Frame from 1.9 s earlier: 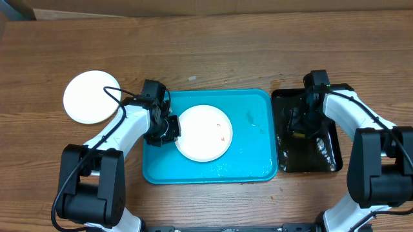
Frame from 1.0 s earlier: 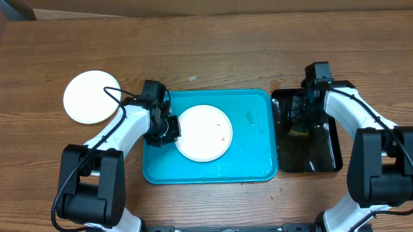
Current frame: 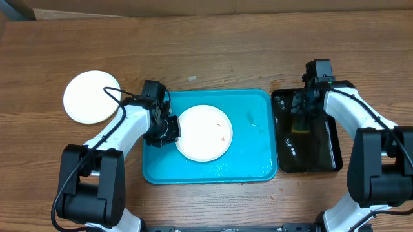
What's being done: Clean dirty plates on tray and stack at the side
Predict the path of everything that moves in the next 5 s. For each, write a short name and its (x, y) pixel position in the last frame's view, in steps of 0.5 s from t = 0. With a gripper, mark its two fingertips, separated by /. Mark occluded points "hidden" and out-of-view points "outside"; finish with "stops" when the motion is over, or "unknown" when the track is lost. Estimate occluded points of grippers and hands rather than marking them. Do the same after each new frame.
robot's right gripper: (296, 110)/(297, 110) (292, 110)/(301, 112) (290, 114)/(304, 116) (290, 120)/(302, 122) (291, 120)/(299, 121) (294, 120)/(295, 120) (298, 120)/(298, 120) (299, 118)/(300, 118) (300, 119)/(300, 119) (300, 122)/(300, 122) (300, 115)/(300, 115)

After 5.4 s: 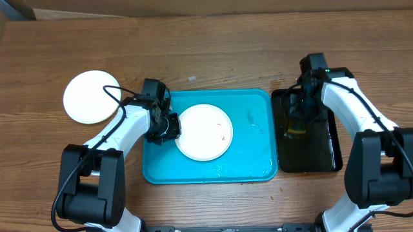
green and yellow sponge: (298, 121) (298, 121) (298, 121) (299, 121) (299, 115) (299, 116) (301, 118) (263, 119) (216, 121) (225, 131) (227, 132)
robot's right gripper: (291, 118)/(300, 119) (286, 115)/(302, 117) (286, 119)/(299, 121) (293, 125)/(293, 125) (296, 115)/(296, 115) (293, 116)/(293, 116) (297, 120)/(297, 120) (270, 95)/(270, 95) (219, 117)/(219, 117) (226, 132)/(228, 131) (227, 134)/(227, 134)

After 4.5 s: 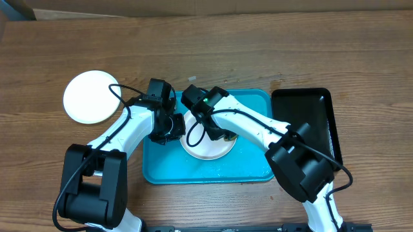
green and yellow sponge: (225, 131) (227, 132) (219, 131) (220, 130) (222, 130) (225, 129) (225, 131) (225, 134) (225, 137) (243, 127) (265, 114)
robot's right gripper: (226, 132)/(228, 131) (227, 134)/(227, 134) (214, 133)/(214, 133) (211, 119)/(211, 119) (219, 123)/(219, 123) (221, 130)/(221, 130) (219, 135)/(219, 135) (217, 141)/(222, 138) (221, 142)/(221, 142) (209, 147)/(209, 147) (215, 108)/(216, 108)

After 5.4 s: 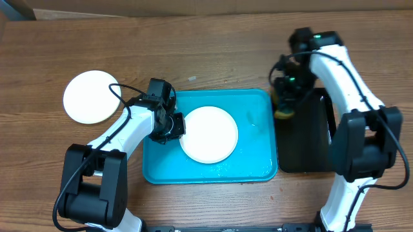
white plate: (208, 135) (208, 135) (208, 135) (210, 135) (217, 118) (227, 89) (283, 99) (309, 105) (315, 111) (300, 111) (262, 95)
green and yellow sponge: (283, 104) (297, 112) (299, 115) (299, 114) (299, 114) (299, 114) hidden hidden hidden hidden (299, 114)
robot's left gripper: (179, 134)/(180, 134) (179, 133)/(181, 133) (177, 133)/(182, 132) (180, 137)/(184, 137) (180, 132)/(180, 132) (198, 92)/(198, 92) (252, 92)/(252, 92) (282, 96)/(282, 96) (303, 96)/(303, 96) (290, 99)/(290, 99) (241, 93)/(241, 93)
robot's right gripper: (277, 106)/(277, 106) (294, 114)/(296, 114) (292, 105)/(307, 107) (327, 76)/(353, 91) stops

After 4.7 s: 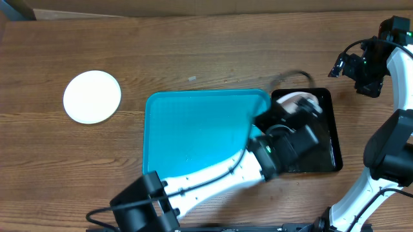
white plate: (294, 110) (241, 84) (114, 80) (95, 86) (81, 91) (85, 93) (90, 95) stops
robot's left gripper: (272, 104)/(272, 104) (202, 83)/(202, 83) (91, 101)/(91, 101) (59, 115)/(59, 114) (61, 110)/(61, 110) (69, 114)/(70, 113) (92, 100)/(103, 84) (125, 98)/(144, 85) (118, 102)/(142, 91) stops
robot's right gripper: (327, 75)/(352, 90) (327, 75)/(352, 90) (327, 75)/(352, 90) (327, 75)/(352, 90) (327, 75)/(352, 90) (327, 75)/(352, 90) (327, 75)/(352, 90) (327, 75)/(352, 90) (327, 75)/(352, 90) (327, 75)/(352, 90) (342, 52)/(375, 64)

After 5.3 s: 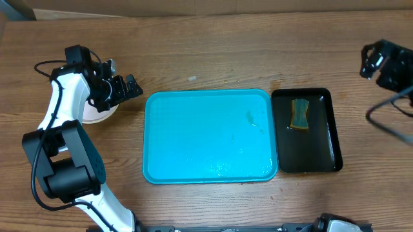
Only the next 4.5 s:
robot's right gripper: (357, 55)/(398, 65) (374, 80)/outside (382, 92)/outside (378, 113)/outside (337, 148)/(392, 132) (314, 136)/(358, 121) (303, 133)/(341, 120) (295, 134)/(329, 122) (287, 139)/(318, 129) (289, 139)/(323, 127)

